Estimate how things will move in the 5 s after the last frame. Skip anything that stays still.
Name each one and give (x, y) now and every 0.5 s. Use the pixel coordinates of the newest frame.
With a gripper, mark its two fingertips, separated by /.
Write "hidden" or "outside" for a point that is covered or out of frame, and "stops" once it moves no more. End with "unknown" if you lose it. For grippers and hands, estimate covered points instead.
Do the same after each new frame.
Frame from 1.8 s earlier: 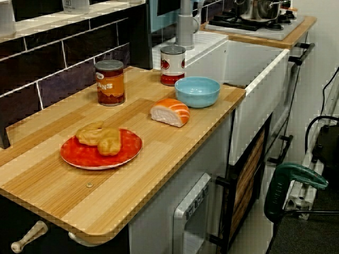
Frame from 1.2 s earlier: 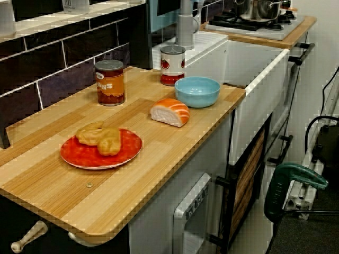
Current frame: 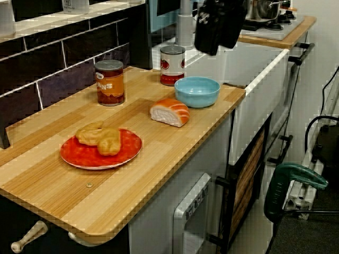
salmon sushi toy: (170, 112) (170, 112) (170, 112) (170, 112) (170, 112) (170, 112) (170, 112) (170, 113) (169, 113) (170, 98) (172, 72)
black robot gripper: (207, 53)/(228, 47) (192, 63)/(216, 56) (183, 71)/(207, 63) (181, 74)/(204, 66) (178, 81)/(200, 73) (174, 93)/(194, 84) (169, 105)/(189, 96) (164, 113)/(183, 102) (159, 121)/(178, 107) (158, 109)/(176, 95) (158, 84)/(176, 70)

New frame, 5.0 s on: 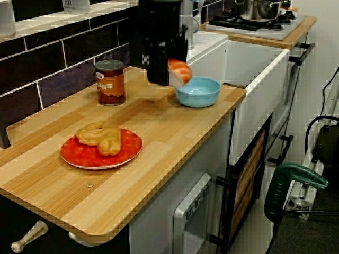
salmon sushi toy: (172, 72) (195, 54) (210, 50) (210, 65) (210, 81) (200, 77) (199, 79) (199, 81) (200, 84) stops
black robot gripper: (158, 84)/(176, 70) (184, 64)/(200, 53) (199, 58)/(215, 48) (199, 73)/(215, 63) (200, 89)/(215, 78) (190, 87)/(205, 76) (189, 86)/(204, 76) (190, 85)/(204, 77) (191, 85)/(204, 77) (191, 79)/(205, 72) (191, 69)/(207, 63)

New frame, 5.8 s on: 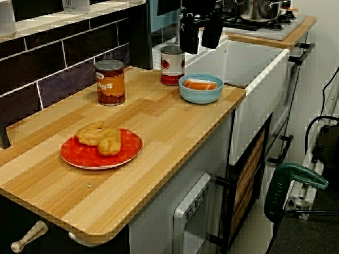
red and white tomato can: (173, 66) (173, 66) (173, 66) (173, 66) (173, 66) (174, 67) (175, 68) (176, 69) (170, 74) (163, 79) (159, 88)
black robot gripper: (190, 53)/(210, 48) (196, 51)/(217, 47) (198, 50)/(220, 46) (193, 51)/(217, 47) (188, 52)/(214, 48) (187, 57)/(206, 54) (186, 61)/(199, 59) (185, 66)/(191, 65) (178, 71)/(183, 69) (170, 75)/(175, 73) (161, 79)/(166, 77)

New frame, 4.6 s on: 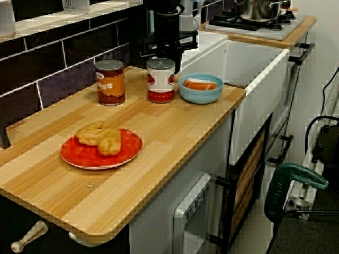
red and white tomato can: (161, 80) (159, 89) (157, 99) (156, 103) stops
black robot gripper: (168, 76)/(173, 74) (159, 79)/(164, 78) (149, 83)/(155, 82) (143, 85)/(149, 84) (140, 86)/(146, 85) (142, 83)/(148, 82) (144, 80)/(150, 79) (148, 81)/(154, 79) (162, 96)/(168, 94) (168, 108)/(174, 106) (168, 118)/(174, 116)

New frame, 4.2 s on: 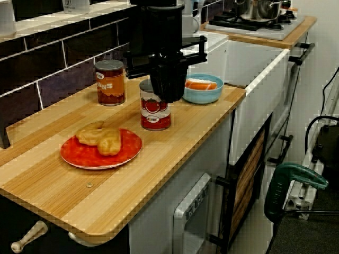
red and white tomato can: (156, 104) (156, 104) (155, 104) (153, 103) (142, 97) (131, 91) stops
black robot gripper: (167, 102)/(174, 100) (168, 112)/(174, 110) (168, 122)/(174, 120) (167, 128)/(173, 126) (162, 119)/(168, 117) (157, 110)/(163, 108) (158, 113)/(166, 110) (144, 124)/(166, 115) (126, 134)/(158, 121) (105, 141)/(140, 129) (83, 147)/(121, 137)

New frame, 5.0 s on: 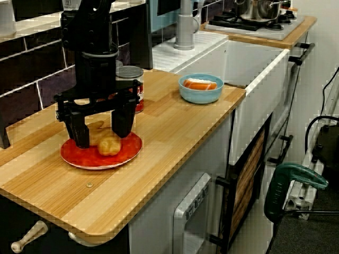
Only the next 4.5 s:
toy chicken wing: (100, 138) (100, 138) (100, 138) (99, 139) (97, 140) (98, 137) (109, 118) (121, 89) (141, 69) (164, 66)
black robot gripper: (83, 147)/(121, 137) (88, 150)/(125, 139) (92, 154)/(130, 142) (96, 156)/(130, 145) (99, 158)/(128, 147) (103, 156)/(129, 147) (113, 136)/(140, 126) (125, 107)/(152, 98) (144, 87)/(170, 79) (167, 81)/(192, 75)

